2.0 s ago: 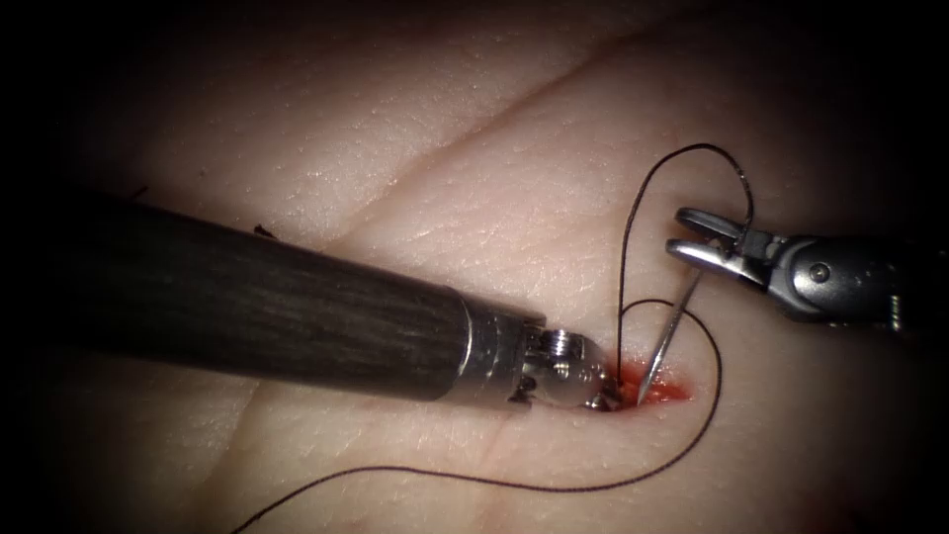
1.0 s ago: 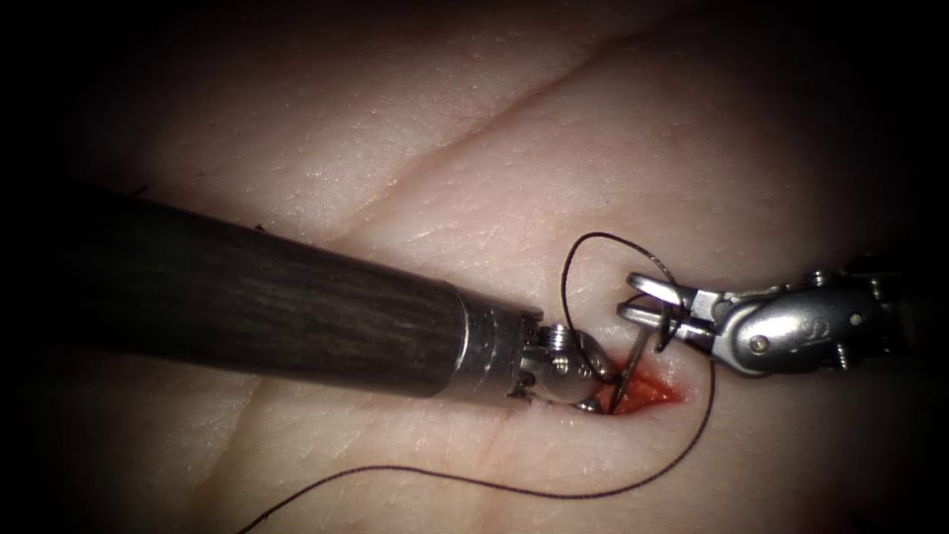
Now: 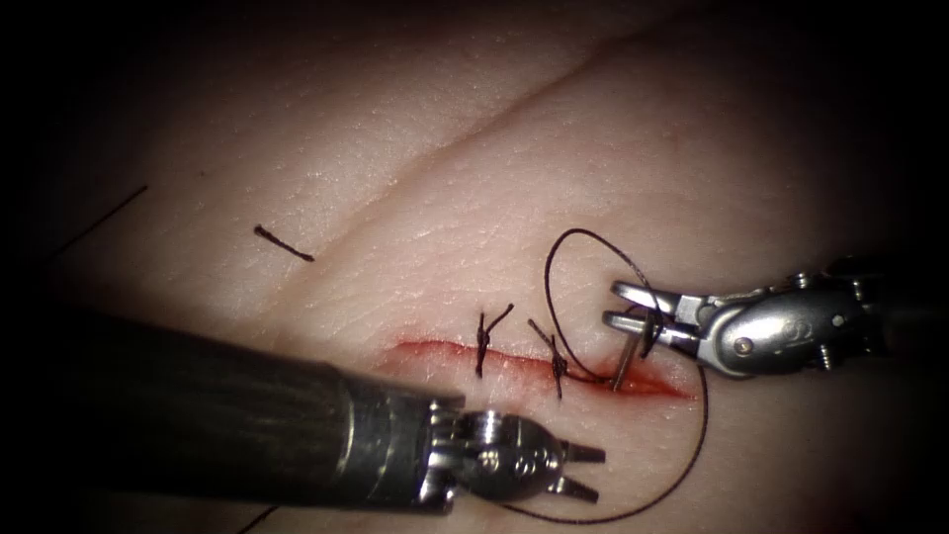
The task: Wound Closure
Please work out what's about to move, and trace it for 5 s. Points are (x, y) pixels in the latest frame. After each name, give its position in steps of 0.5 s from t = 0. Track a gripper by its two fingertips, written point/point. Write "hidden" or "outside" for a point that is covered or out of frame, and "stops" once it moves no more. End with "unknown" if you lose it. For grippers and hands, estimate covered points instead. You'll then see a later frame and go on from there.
curved suture needle: (627, 360) (630, 377) (632, 365) (634, 354) (633, 350) (632, 347) (631, 345) (632, 340) (635, 341) (638, 346) (641, 356)
black suture thread: (549, 403) (546, 411) (546, 404) (546, 397) (545, 392) (544, 387) stops
left gripper: (603, 455)/(596, 497) (638, 455)/(633, 488) (632, 469)/(628, 495) (627, 482)/(624, 502) (624, 489)/(621, 506) (621, 494)/(618, 509) (619, 499)/(616, 513) (628, 502)/(625, 515) (634, 505)/(630, 519) (634, 510)/(629, 523) (631, 516)/(626, 528)
right gripper: (612, 288)/(603, 317) (612, 307)/(603, 337) (608, 300)/(603, 330) (604, 292)/(602, 323) (600, 288)/(599, 318) (595, 284)/(595, 312) (590, 281)/(591, 307) (591, 277)/(592, 301) (594, 284)/(595, 304) (597, 297)/(598, 315) (598, 309)/(601, 325)

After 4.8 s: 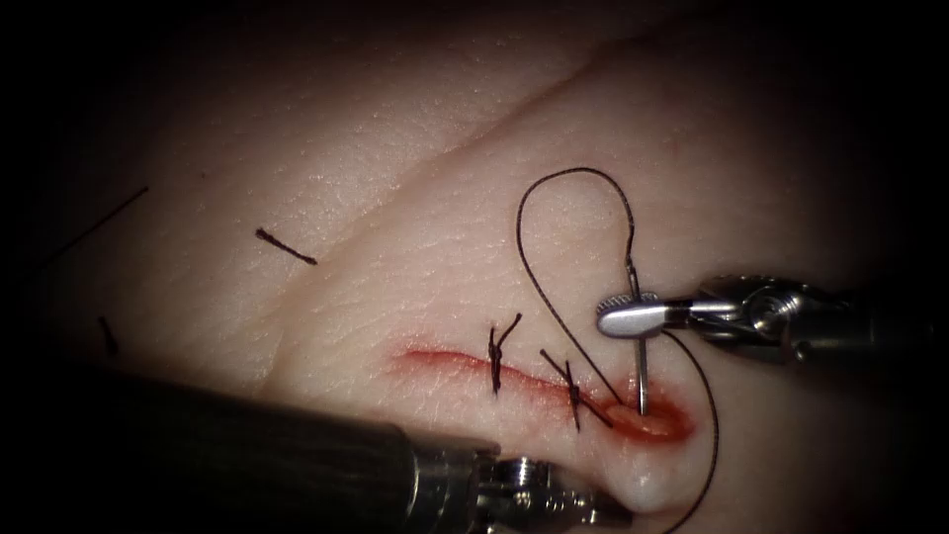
curved suture needle: (641, 353) (641, 360) (644, 423) (640, 423) (635, 404) (631, 380) (629, 371) (629, 375) (639, 432) (651, 493) (638, 514)
black suture thread: (544, 383) (546, 386) (541, 395) (541, 387) (540, 383) (539, 381) (538, 380) (540, 383) (552, 391) (551, 413) (540, 439)
left gripper: (630, 515)/(626, 527) (633, 519)/(627, 531) (639, 501)/(636, 515) (616, 489)/(613, 505) (628, 471)/(624, 506) (650, 451)/(644, 509) (666, 432)/(661, 499) (672, 433)/(670, 478) (676, 465)/(675, 496) outside outside
right gripper: (599, 306)/(601, 322) (598, 314)/(601, 331) (592, 372)/(596, 384) (603, 320)/(626, 345) (629, 302)/(656, 328) (660, 292)/(686, 316) (671, 291)/(698, 316) (670, 298)/(698, 324) (669, 310)/(693, 334) (681, 319)/(705, 342) (698, 323)/(723, 360)

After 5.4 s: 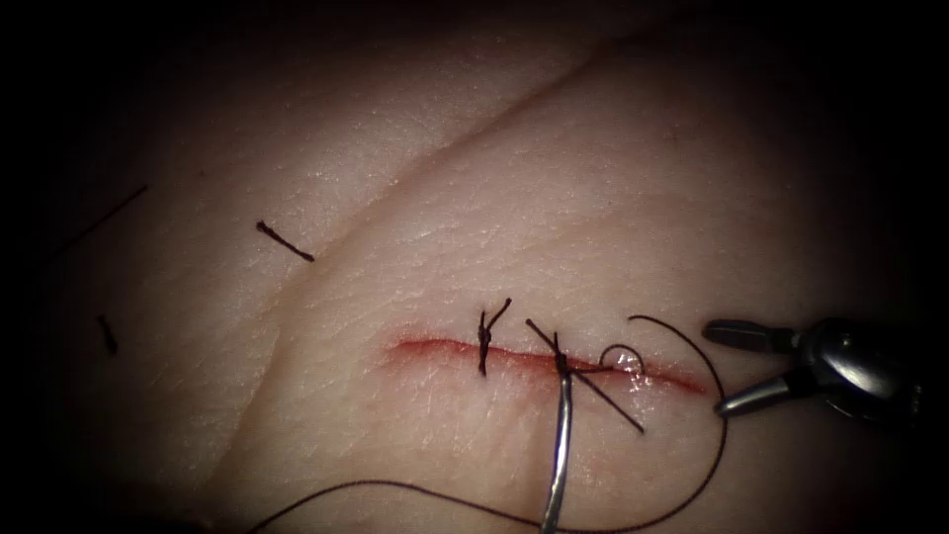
curved suture needle: (560, 457) (529, 427) (519, 415) (469, 362) (453, 331) (372, 244) (329, 204) (314, 199) (298, 194) stops
black suture thread: (534, 444) (526, 441) (525, 433) (530, 406) (528, 418) (532, 352) (531, 321) (527, 317) (523, 312) (511, 316) (498, 321)
left gripper: outside outside outside (445, 474)/(451, 520) (412, 427)/(420, 473) (336, 311)/(349, 355) (294, 260)/(309, 304) (279, 257)/(293, 300) (263, 253)/(278, 297) (265, 251)/(280, 295) (272, 249)/(287, 292)
right gripper: (704, 329)/(716, 409) (627, 393)/(630, 475) (602, 410)/(599, 444) (612, 466)/(611, 478) outside (633, 444)/(630, 449) (628, 437)/(625, 444) (620, 426)/(617, 436) (613, 415)/(608, 427) (632, 431)/(629, 444) (658, 454)/(657, 466)

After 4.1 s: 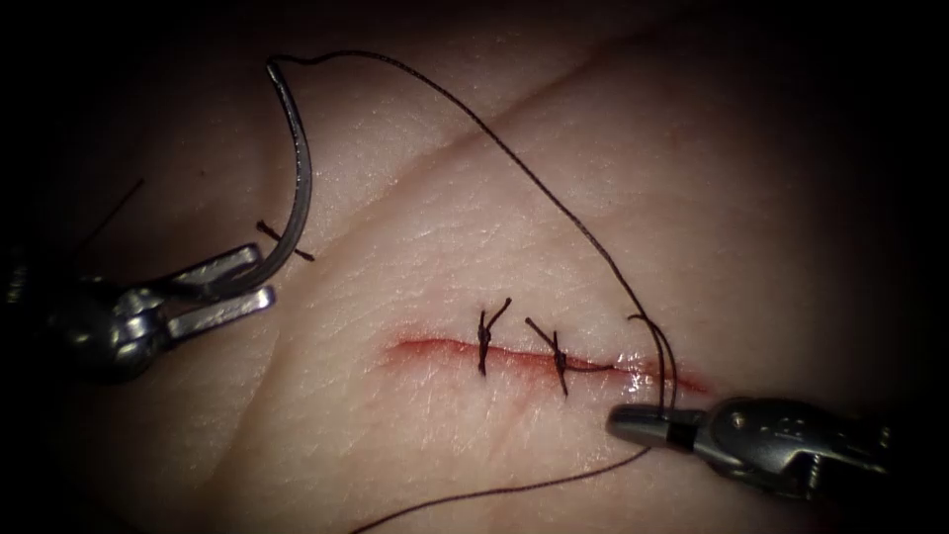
curved suture needle: (295, 193) (300, 193) (305, 193) (310, 193) (307, 193) (307, 196) (309, 198) (312, 199) (313, 200) (311, 201) (306, 204)
black suture thread: (522, 311) (509, 317) (495, 322) (482, 328) (480, 328) (492, 334) (468, 342) (444, 351) (430, 356) stops
left gripper: (259, 252)/(274, 297) (266, 250)/(281, 294) (273, 248)/(288, 292) (280, 246)/(295, 289) (277, 248)/(292, 291) (276, 252)/(292, 295) (279, 254)/(294, 297) (281, 256)/(297, 299) (283, 257)/(299, 299) (281, 258)/(297, 301) (274, 263)/(290, 306)
right gripper: (611, 412)/(607, 426) (637, 436)/(635, 448) (663, 459)/(663, 470) (690, 482)/(691, 492) (660, 402)/(647, 488) (642, 439)/(636, 461) outside outside outside (608, 454)/(594, 532) (574, 446)/(560, 528)

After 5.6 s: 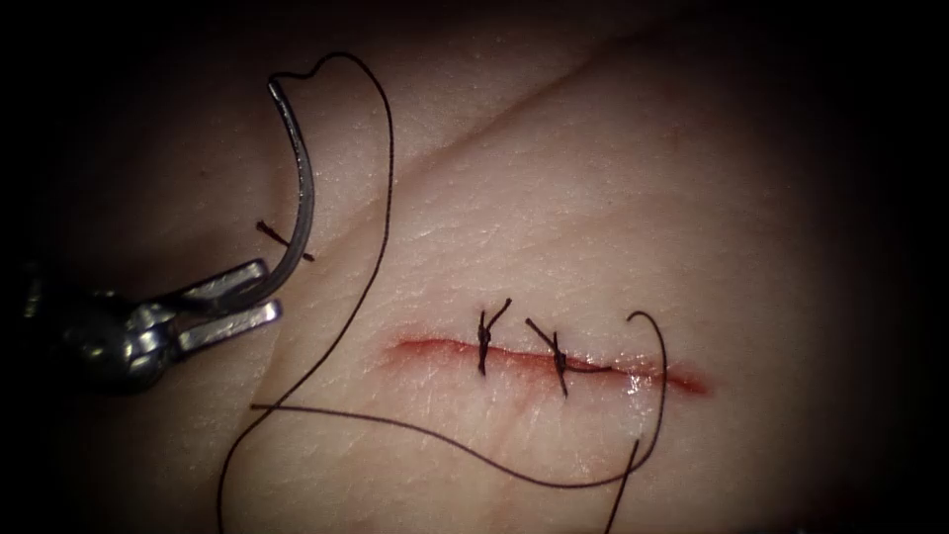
curved suture needle: (298, 208) (313, 211) (316, 210) (318, 209) (316, 211) (317, 212) (321, 212) (328, 211) stops
black suture thread: (423, 356) (434, 283) (443, 279) (449, 276) (448, 276) (454, 280) (459, 293) (445, 295) (440, 295) stops
left gripper: (265, 267)/(279, 310) (282, 268)/(295, 311) (287, 268)/(301, 311) (290, 268)/(305, 311) (286, 272)/(301, 314) (287, 274)/(301, 316) (292, 273)/(307, 314) (301, 271)/(316, 312) (305, 272)/(320, 314) stops
right gripper: outside outside outside (670, 403)/(655, 484) (638, 405)/(623, 471) (627, 457)/(624, 472) outside outside outside (706, 390)/(701, 403) (680, 351)/(674, 372)

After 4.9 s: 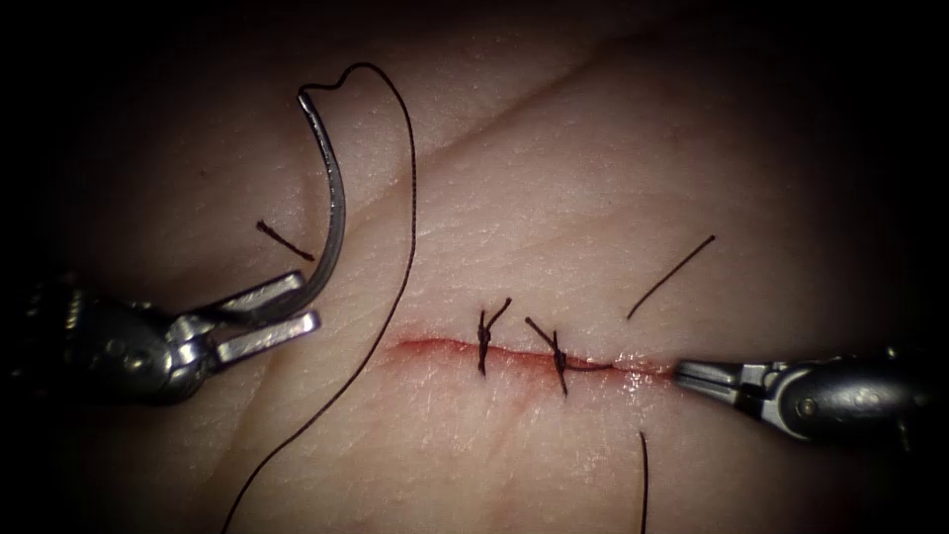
curved suture needle: (329, 217) (329, 217) (329, 215) (328, 206) (323, 196) (324, 195) (303, 205) (259, 249) stops
left gripper: (301, 277)/(317, 320) (301, 277)/(317, 320) (302, 276)/(318, 317) (303, 263)/(318, 303) (302, 243)/(316, 279) (309, 237)/(323, 270) (278, 222)/(293, 263) (136, 203)/(173, 319) (169, 311)/(178, 344) (389, 396)/(391, 424) (583, 437)/(579, 503)
right gripper: (679, 366)/(675, 381) (686, 287)/(671, 334) (688, 229)/(670, 290) (681, 248)/(678, 262) (697, 235)/(694, 250) (703, 222)/(697, 251) (711, 207)/(690, 289) (734, 240)/(713, 325) (756, 250)/(737, 335) (783, 272)/(764, 359) (806, 294)/(789, 384)

